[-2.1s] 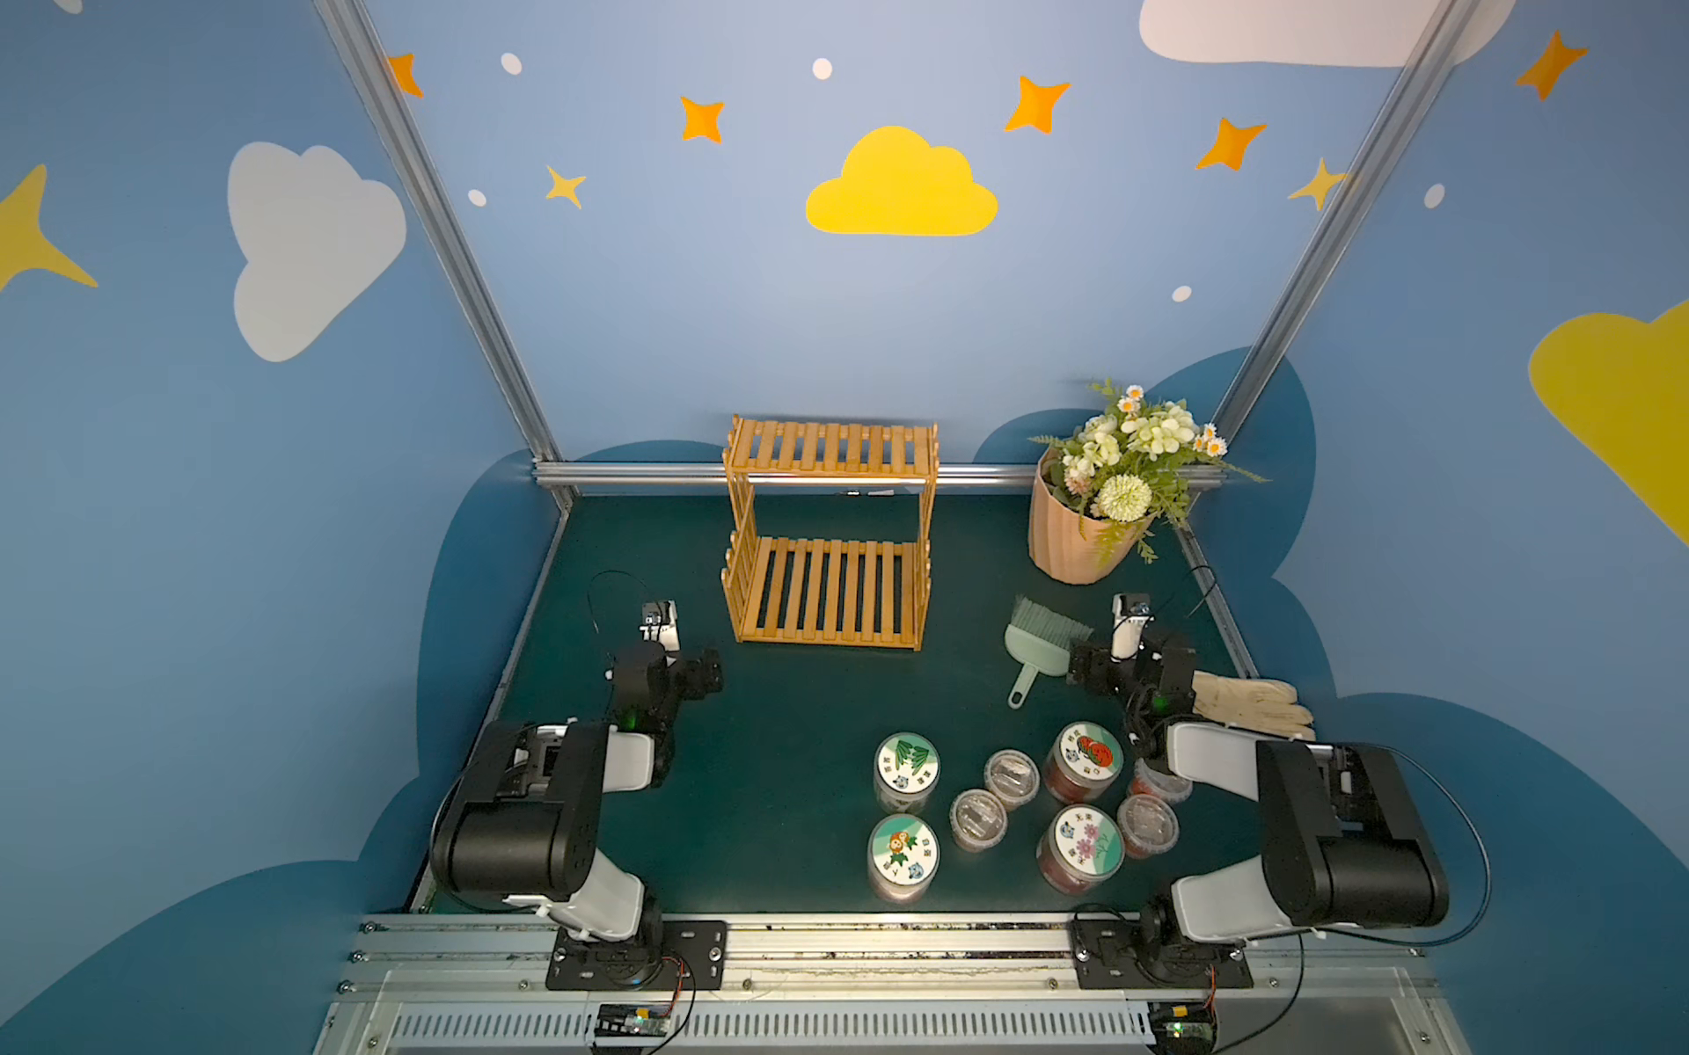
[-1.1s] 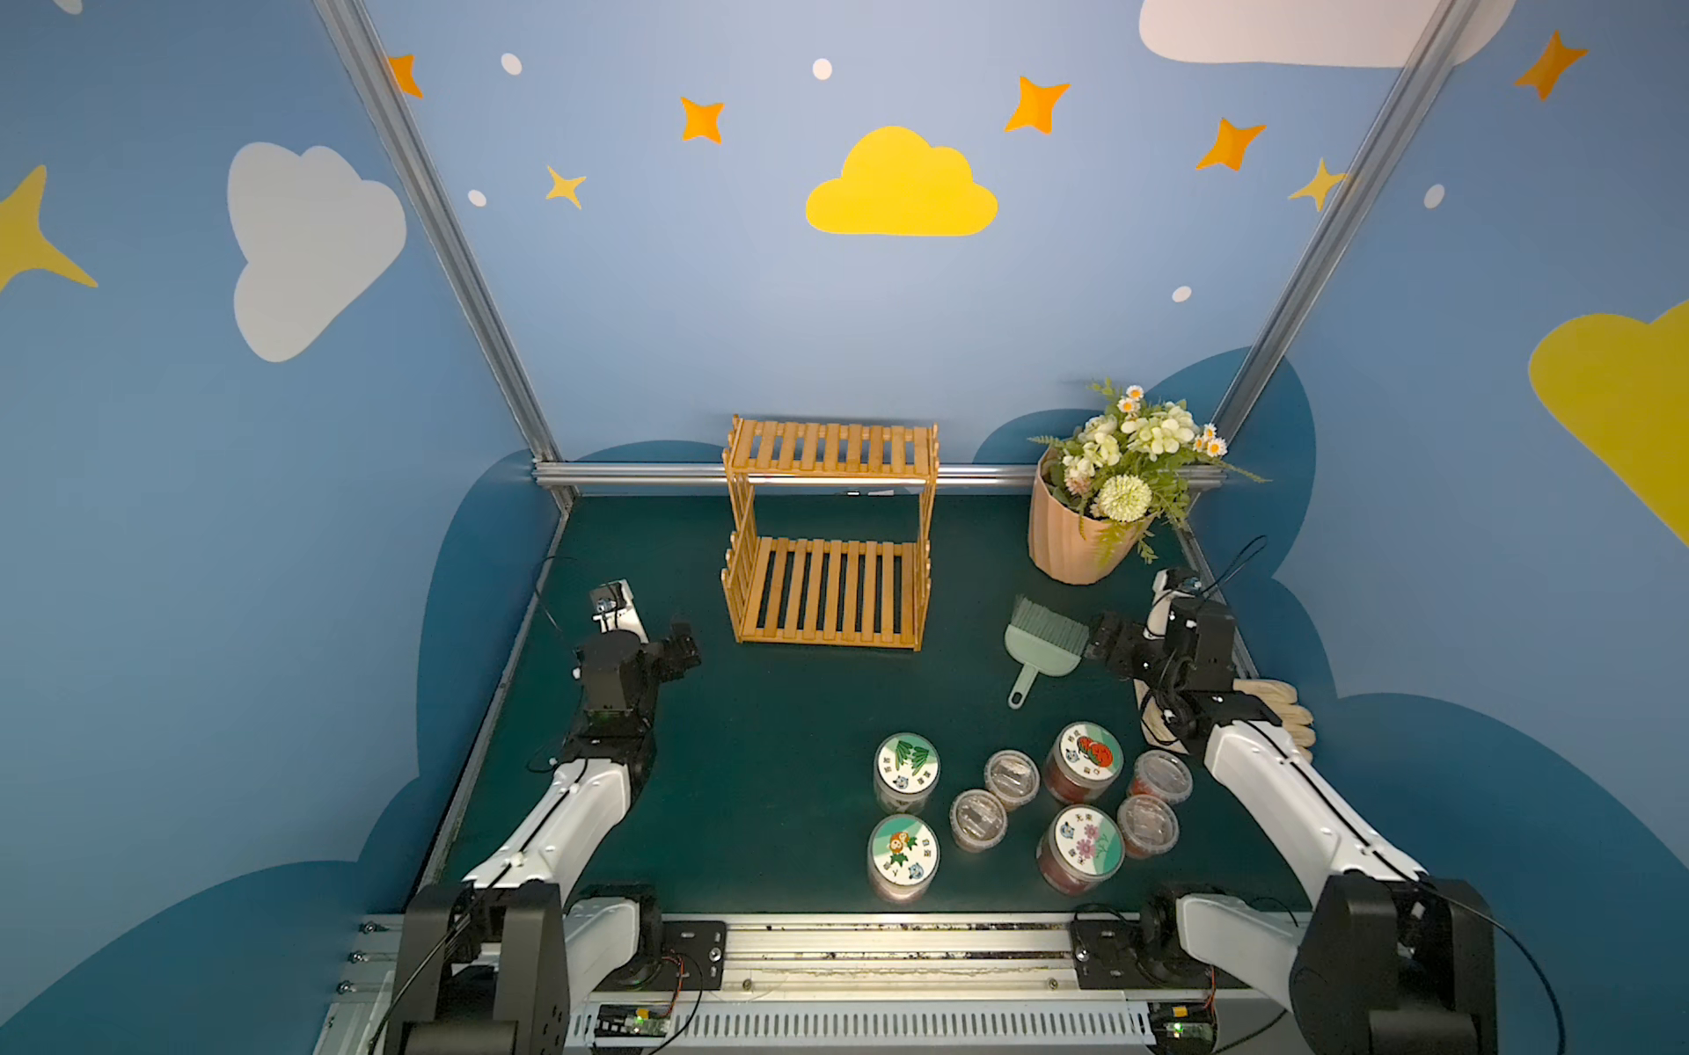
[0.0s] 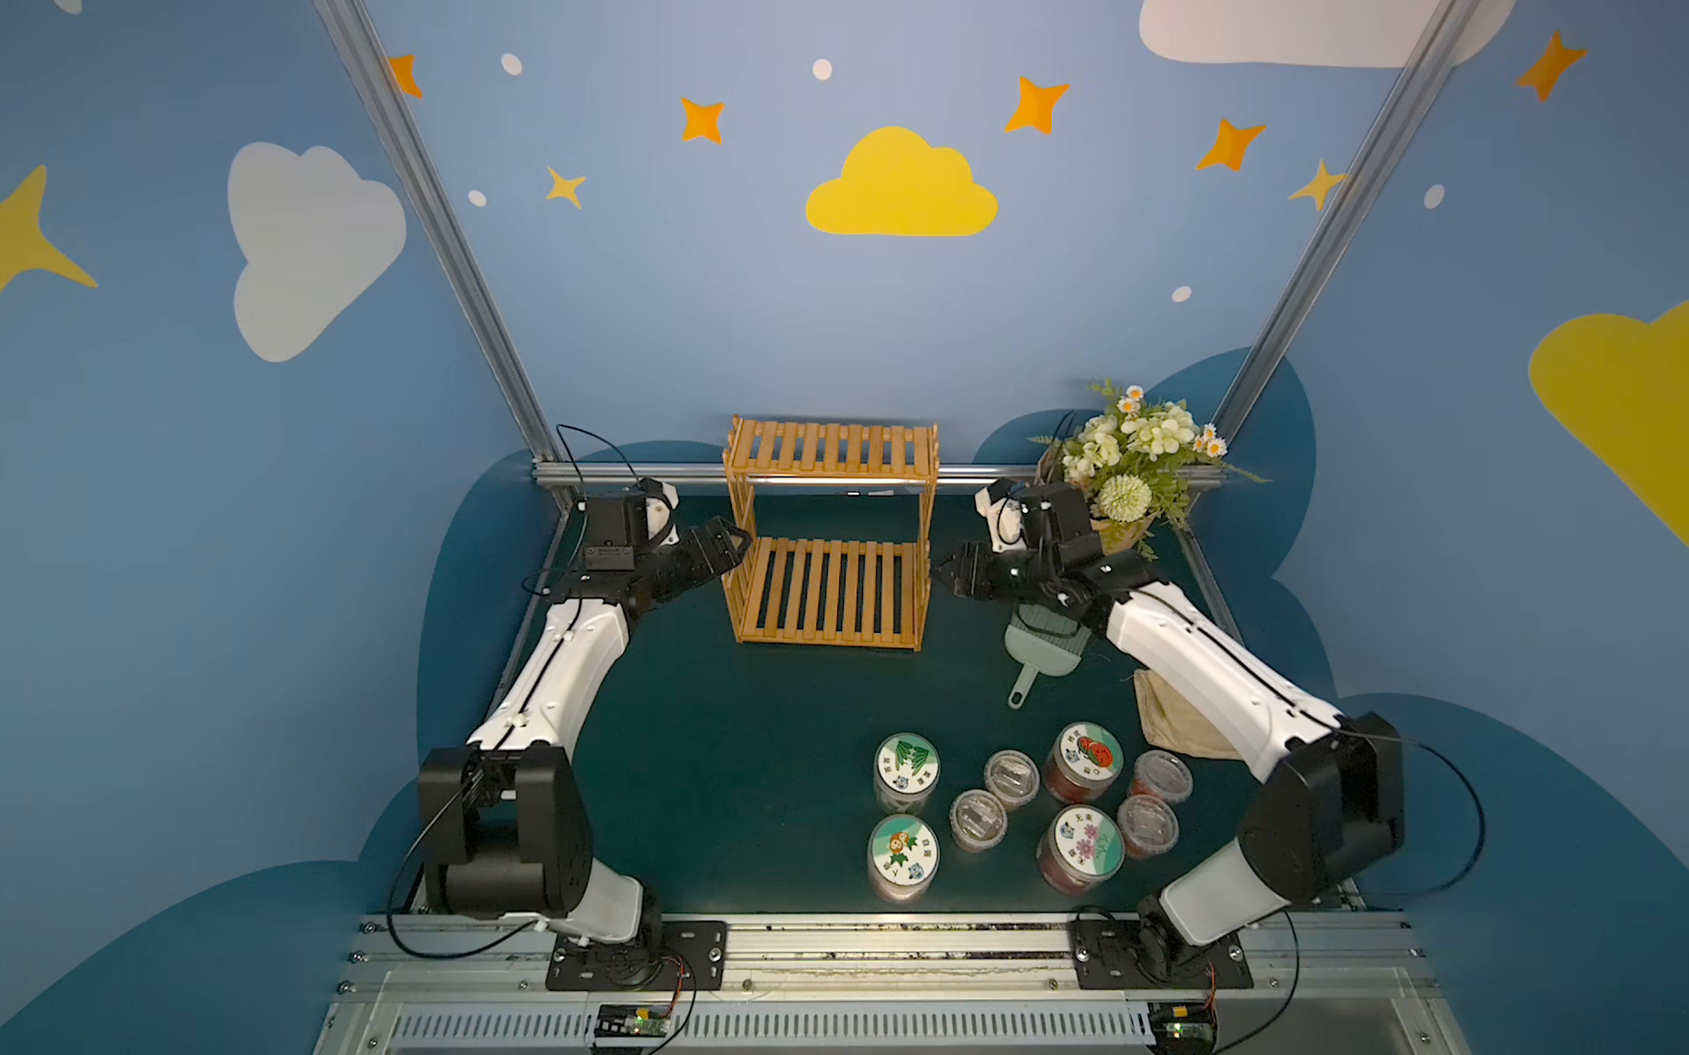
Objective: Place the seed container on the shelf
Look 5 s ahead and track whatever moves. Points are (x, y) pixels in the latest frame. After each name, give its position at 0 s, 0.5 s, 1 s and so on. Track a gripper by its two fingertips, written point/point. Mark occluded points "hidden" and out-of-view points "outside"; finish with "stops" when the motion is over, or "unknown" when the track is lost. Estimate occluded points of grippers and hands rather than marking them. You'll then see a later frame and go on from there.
wooden two-tier shelf: (831, 535) (831, 535) (863, 572) (893, 593) (903, 601) stops
left gripper: (749, 546)/(734, 525) (760, 553)/(746, 537) (795, 583)/(781, 568) (827, 619)/(813, 603) (836, 634)/(823, 617) (821, 636)/(808, 615) (808, 636)/(797, 619) (814, 640)/(804, 624) (825, 643)/(814, 627) stops
right gripper: (934, 578)/(947, 557) (922, 565)/(935, 549) (960, 601)/(971, 583) (998, 622)/(1009, 606) (1000, 636)/(1013, 618) (1001, 639)/(1014, 620) (1005, 641)/(1018, 622) (1008, 636)/(1023, 617) (1010, 632)/(1025, 614) (1004, 641)/(1018, 624) (1000, 649)/(1013, 630)

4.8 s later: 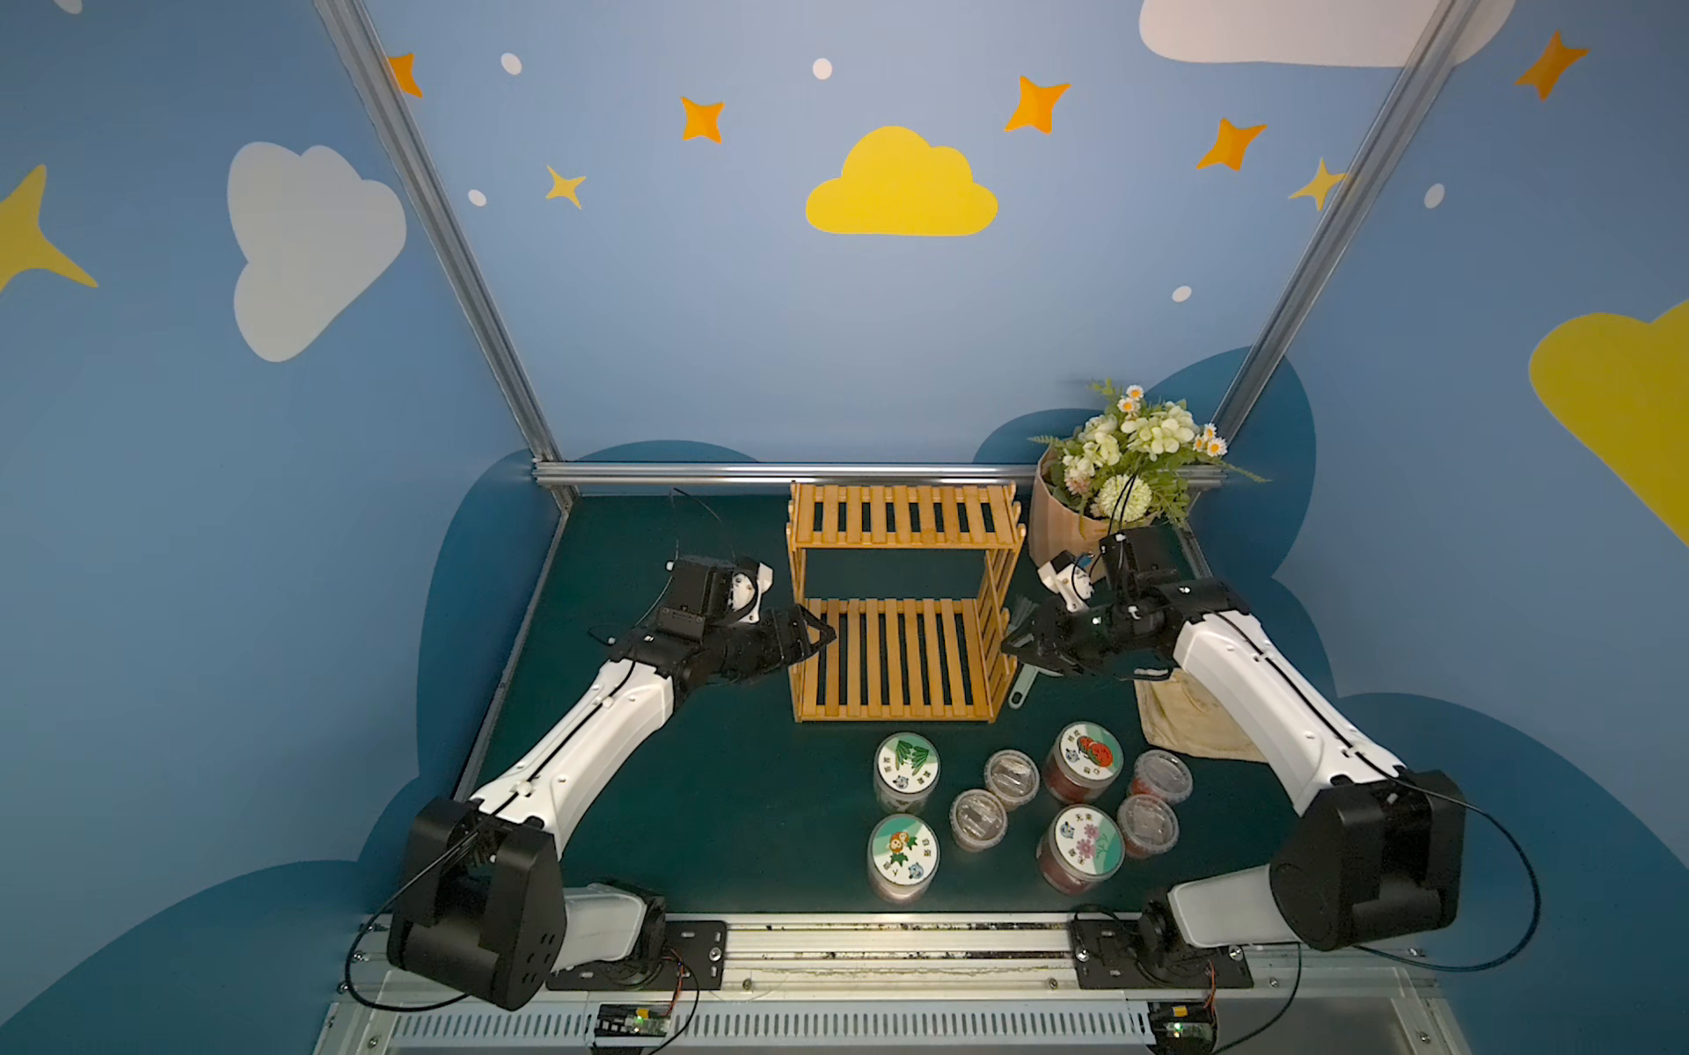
left gripper: (837, 636)/(823, 622) (840, 649)/(827, 634) (842, 660)/(829, 644) (845, 659)/(832, 645) (844, 657)/(832, 643) (839, 657)/(829, 641) (828, 671)/(824, 653) (840, 757)/(851, 726) (870, 837)/(893, 794) stops
right gripper: (1000, 646)/(1013, 630) (1003, 657)/(1017, 638) (1007, 664)/(1019, 645) (997, 669)/(1011, 649) (992, 669)/(1006, 648) (995, 662)/(1008, 644) (1013, 695)/(1012, 671) (1020, 788)/(1004, 748) (989, 855)/(980, 802) (965, 855)/(962, 799) (963, 857)/(958, 799)

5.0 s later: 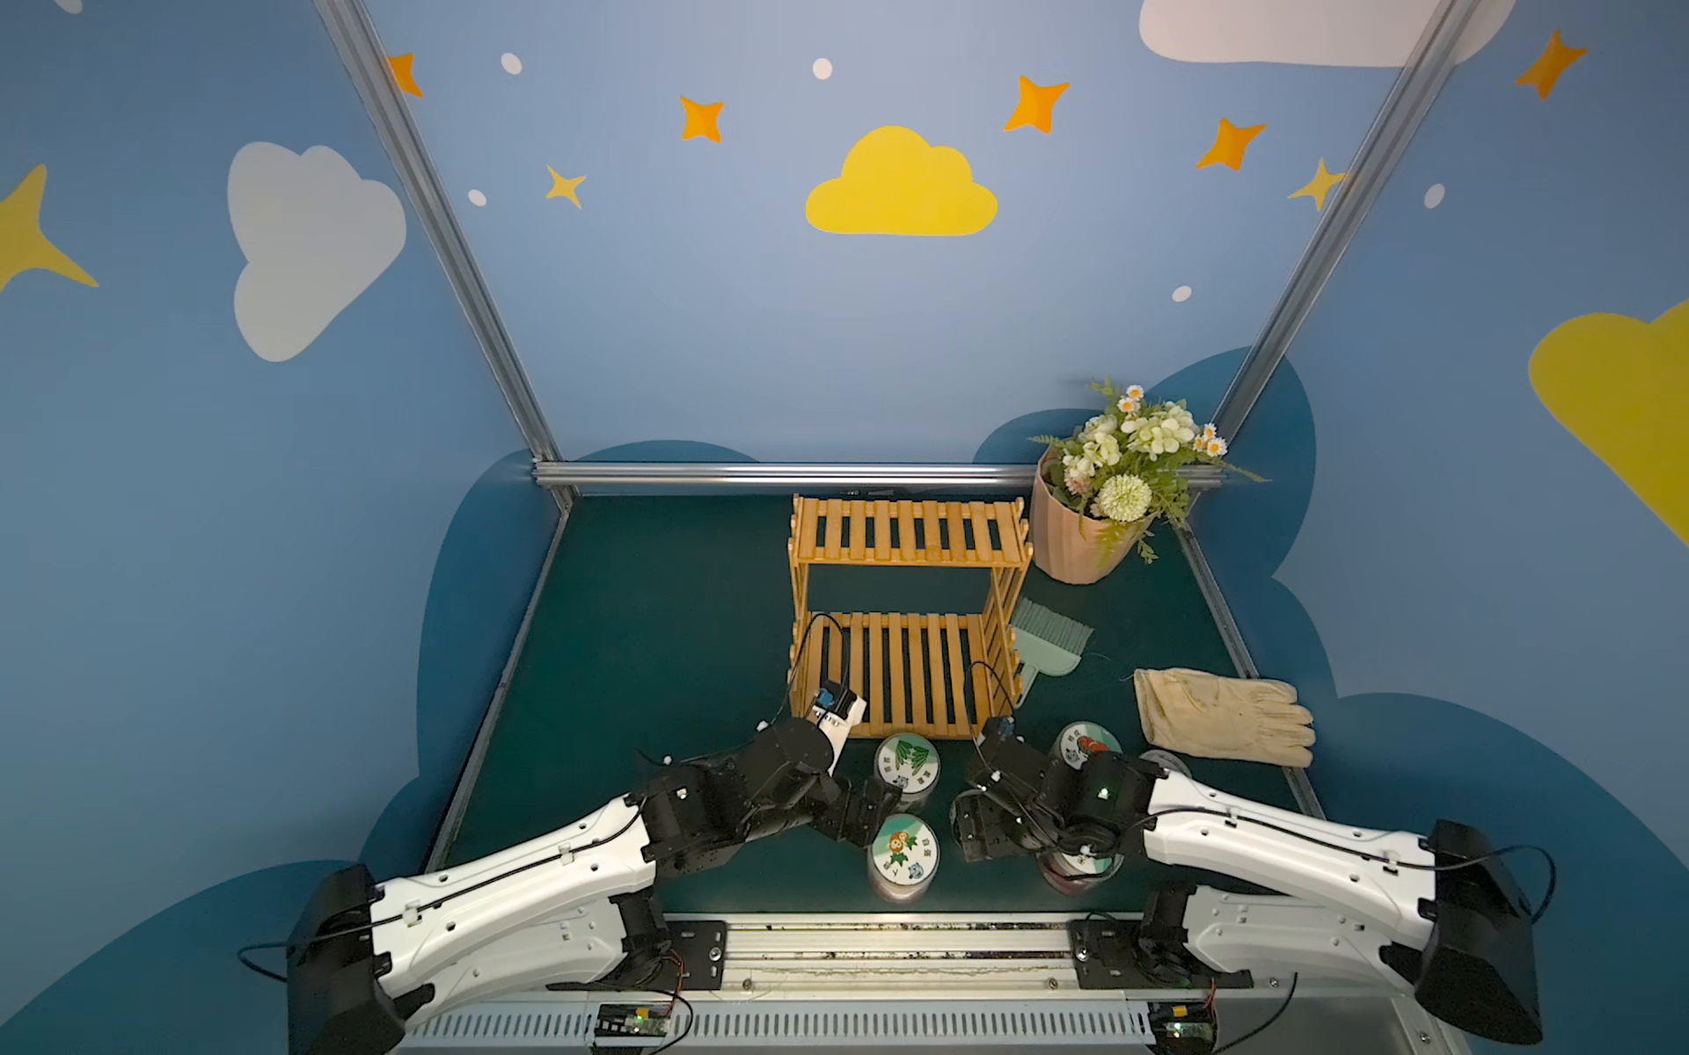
small clear seed container with red contents: (979, 820) (979, 820) (979, 820) (979, 820) (979, 820) (979, 820) (980, 819) (982, 817) (976, 777) (960, 681) (945, 586)
left gripper: (874, 839)/(900, 794) (874, 839)/(900, 791) (874, 839)/(898, 790) (874, 839)/(898, 789) (875, 840)/(901, 790) (885, 843)/(912, 797) (900, 846)/(929, 802) (904, 842)/(933, 797) (889, 815)/(917, 768) (856, 757)/(879, 705) (823, 699)/(842, 641)
right gripper: (963, 857)/(958, 799) (955, 852)/(953, 797) (955, 850)/(953, 798) (955, 849)/(953, 799) (955, 849)/(953, 799) (955, 849)/(953, 799) (958, 848)/(956, 798) (962, 843)/(961, 794) (955, 800)/(957, 754) (941, 702)/(950, 660) (926, 604)/(942, 567)

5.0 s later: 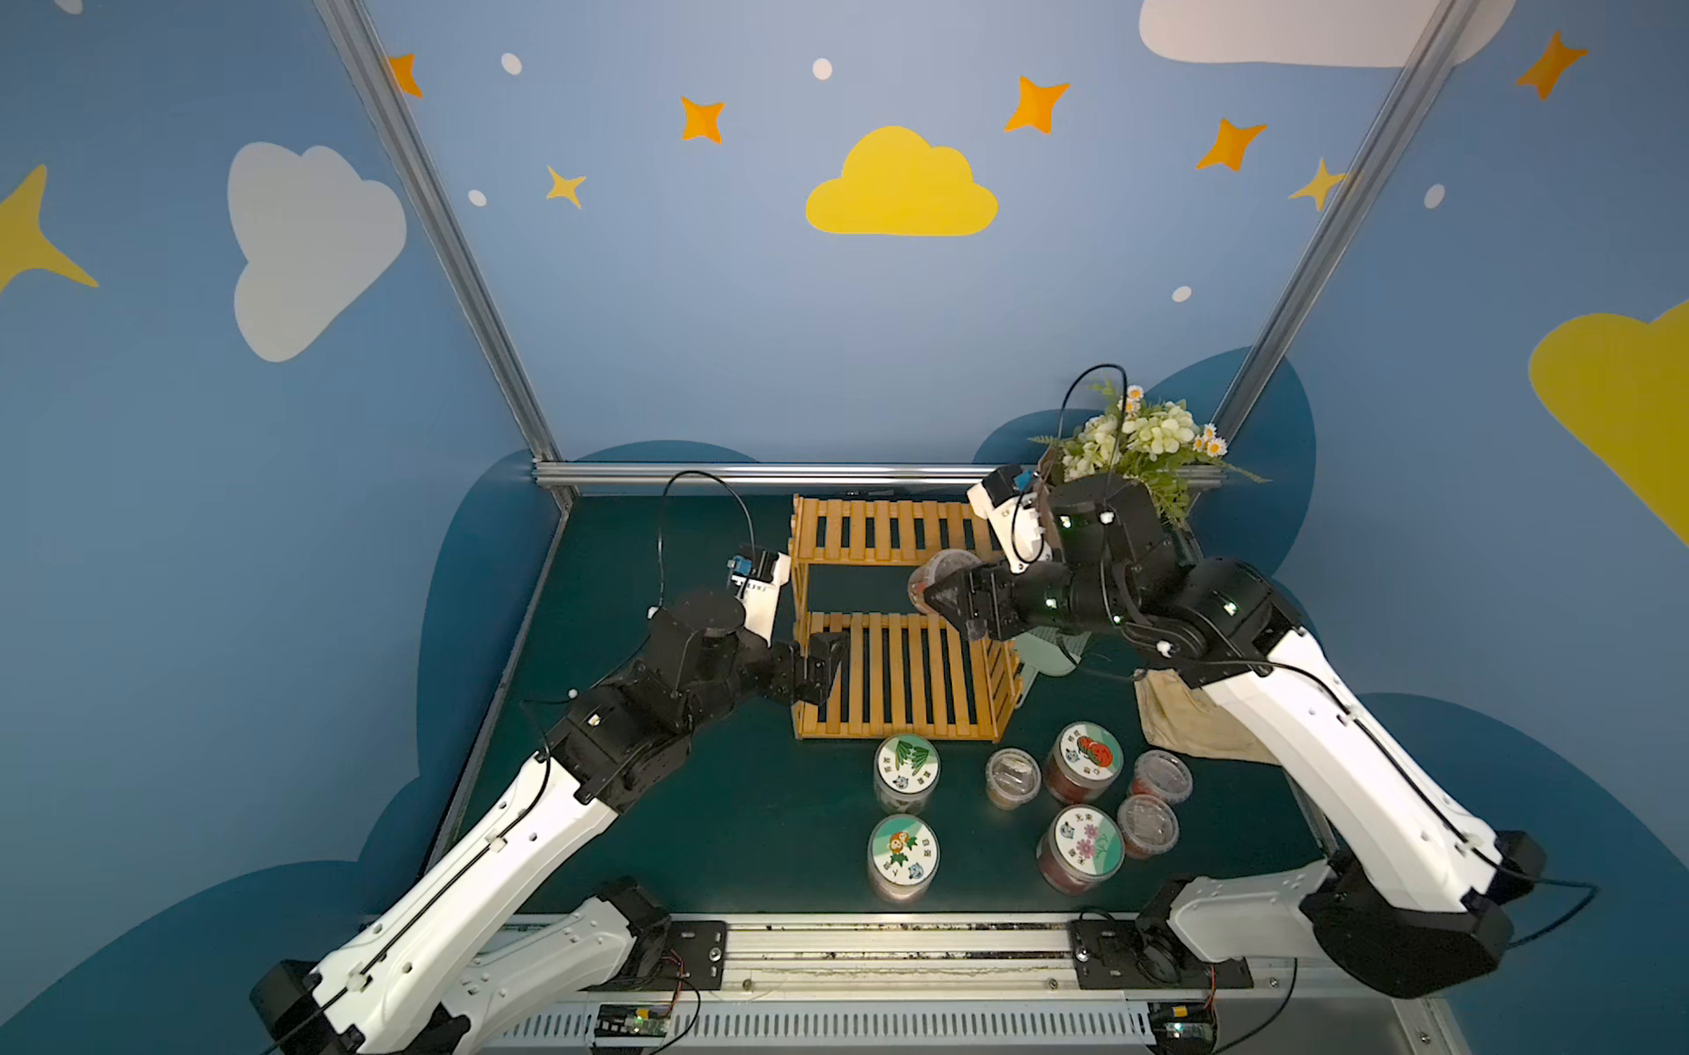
small clear seed container with red contents: (945, 586) (907, 546) (892, 525) stops
left gripper: (823, 699)/(842, 641) (812, 665)/(823, 620) (823, 651)/(821, 628) (829, 668)/(828, 648) (830, 671)/(843, 642) (828, 663)/(857, 620) stops
right gripper: (926, 604)/(942, 567) (885, 561)/(903, 527) (868, 541)/(884, 506) (864, 541)/(880, 506) (863, 531)/(872, 500) (869, 520)/(871, 495) (889, 531)/(903, 515) (878, 536)/(894, 517) stops

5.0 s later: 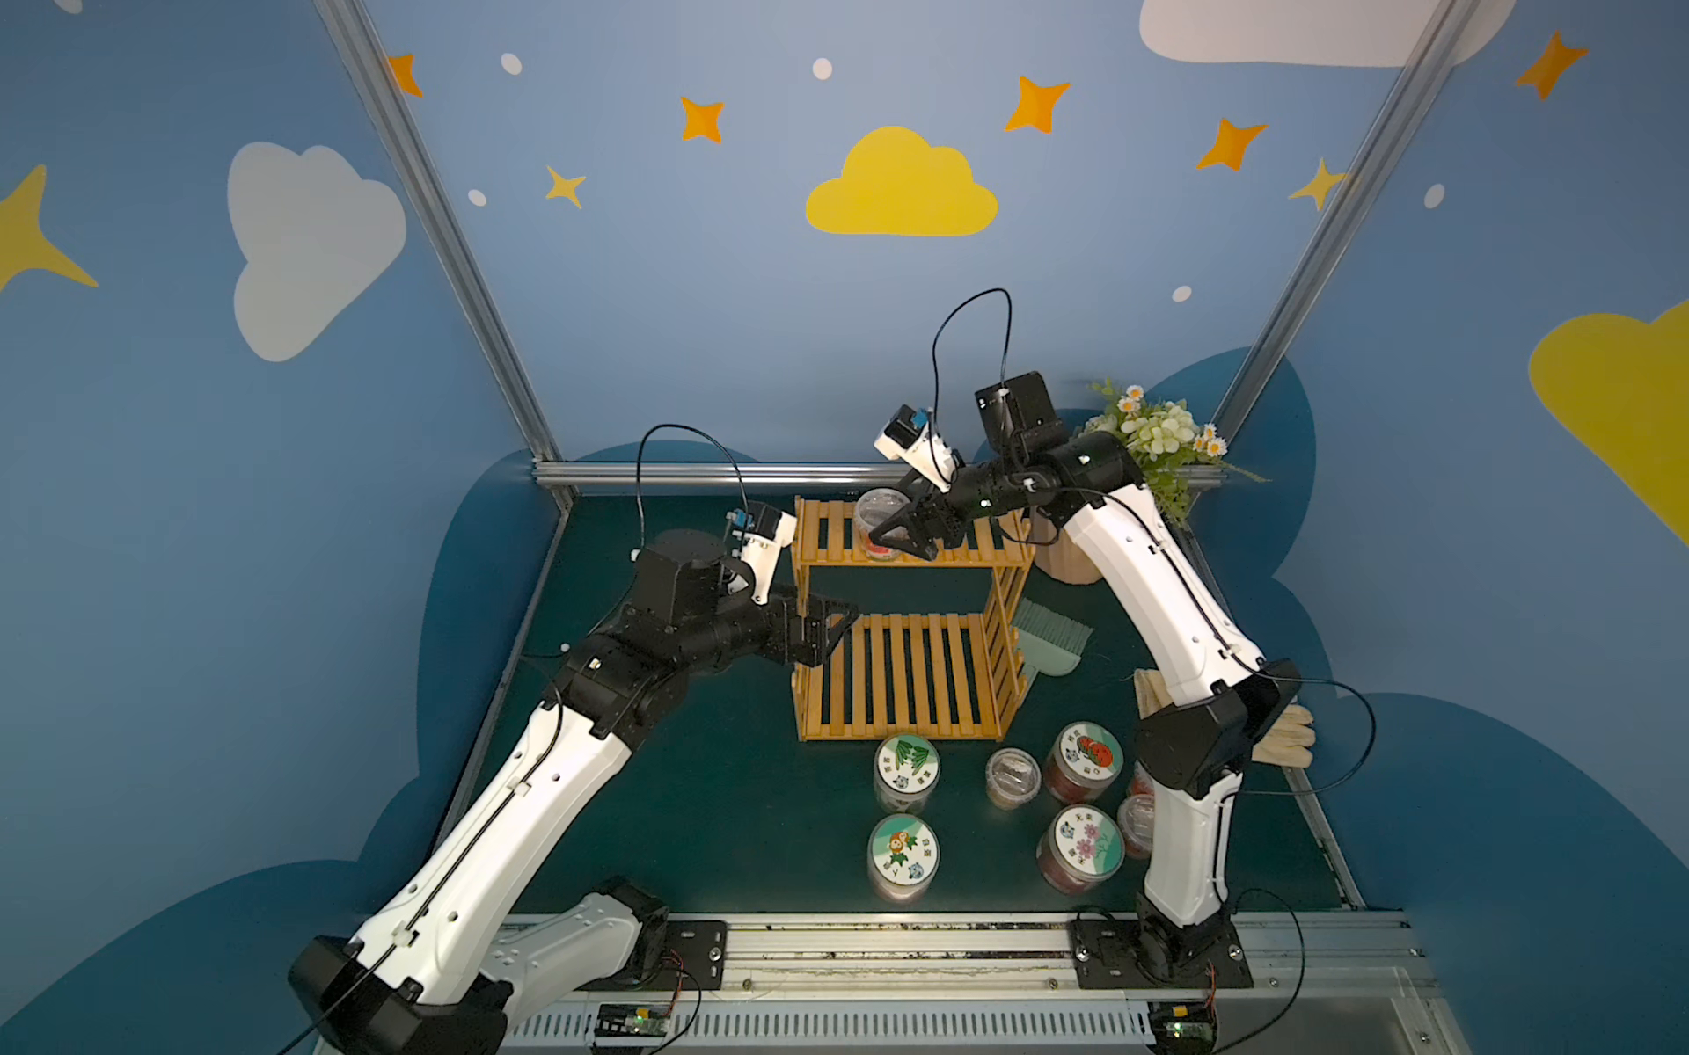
small clear seed container with red contents: (881, 525) (872, 520) (856, 510) (836, 507) stops
left gripper: (826, 654)/(858, 609) (805, 649)/(825, 598) (785, 644)/(797, 591) stops
right gripper: (871, 538)/(887, 517) (856, 533)/(874, 507) (835, 521)/(855, 493) (812, 515)/(833, 488) (802, 517)/(824, 491) stops

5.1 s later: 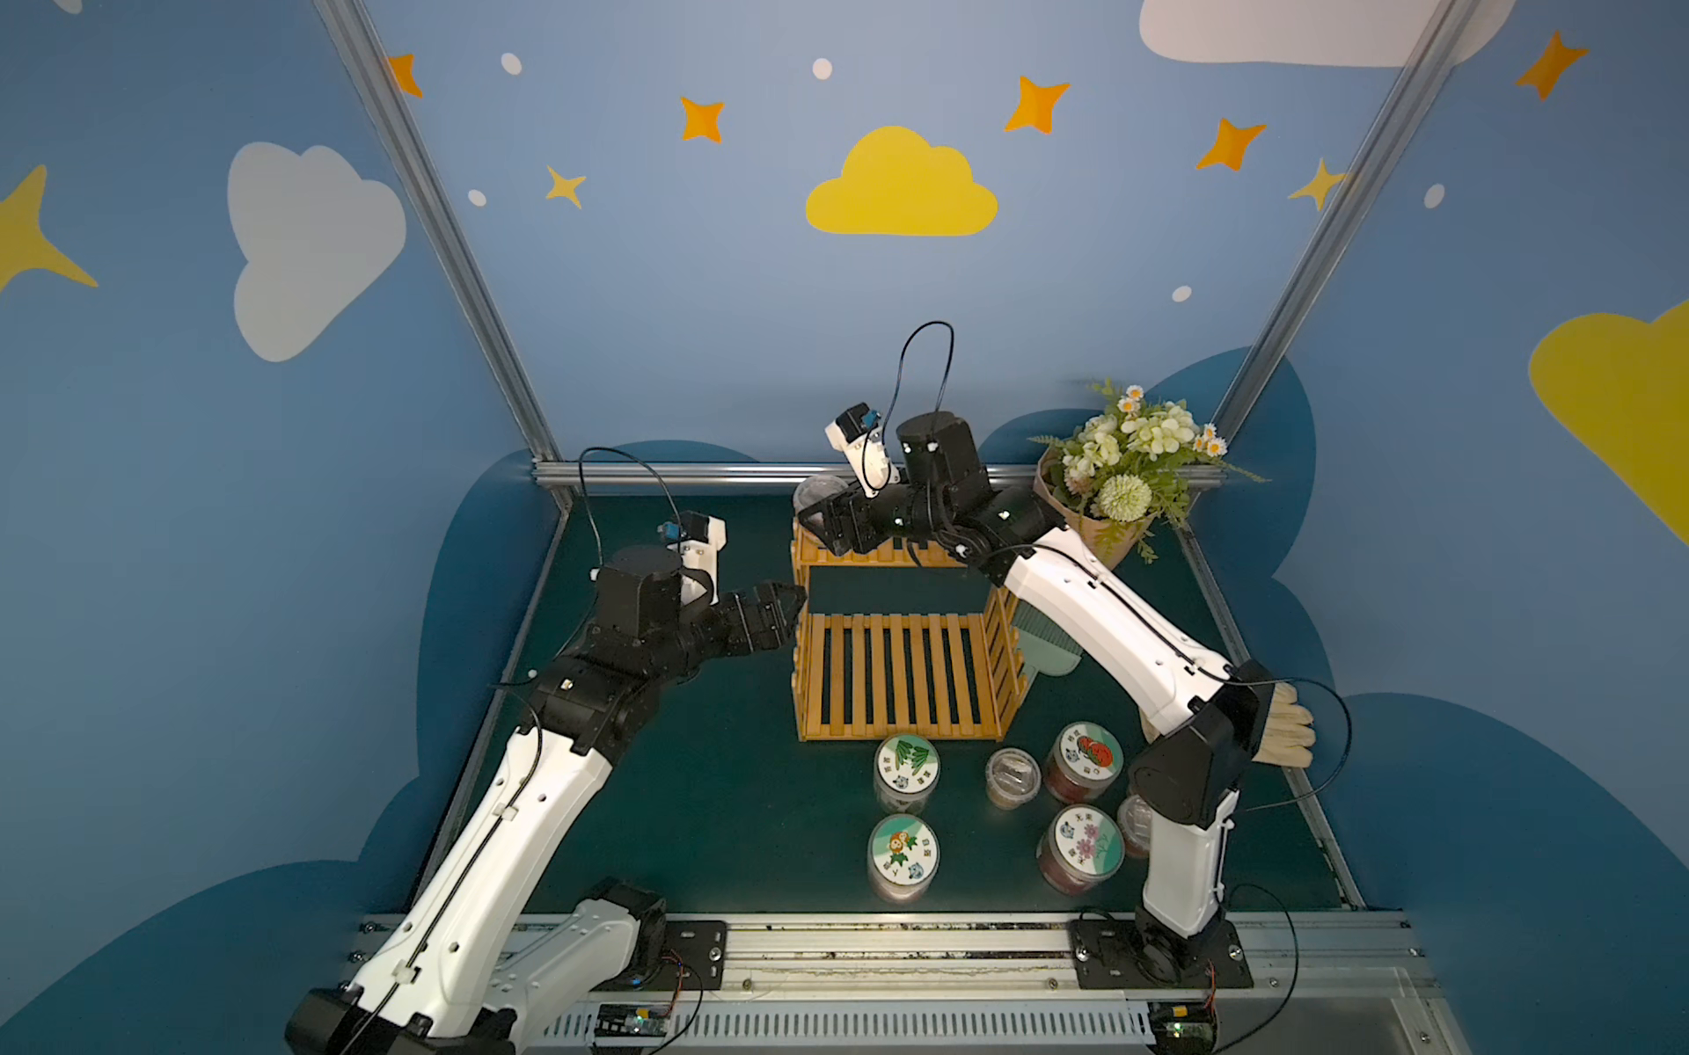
left gripper: (792, 638)/(802, 591) (792, 638)/(802, 591) (794, 638)/(806, 591) (800, 641)/(813, 596) (810, 691)/(847, 636) (860, 770)/(905, 717) (902, 798)/(941, 750) (929, 813)/(965, 768) (935, 808)/(968, 763) stops
right gripper: (797, 520)/(821, 496) (797, 522)/(821, 498) (801, 518)/(825, 496) (818, 520)/(844, 498) (889, 570)/(913, 554) (987, 702)/(961, 662) (1005, 738)/(979, 703) (1013, 765)/(991, 732) (1006, 780)/(995, 743) (999, 791)/(998, 752) (992, 789)/(998, 752)

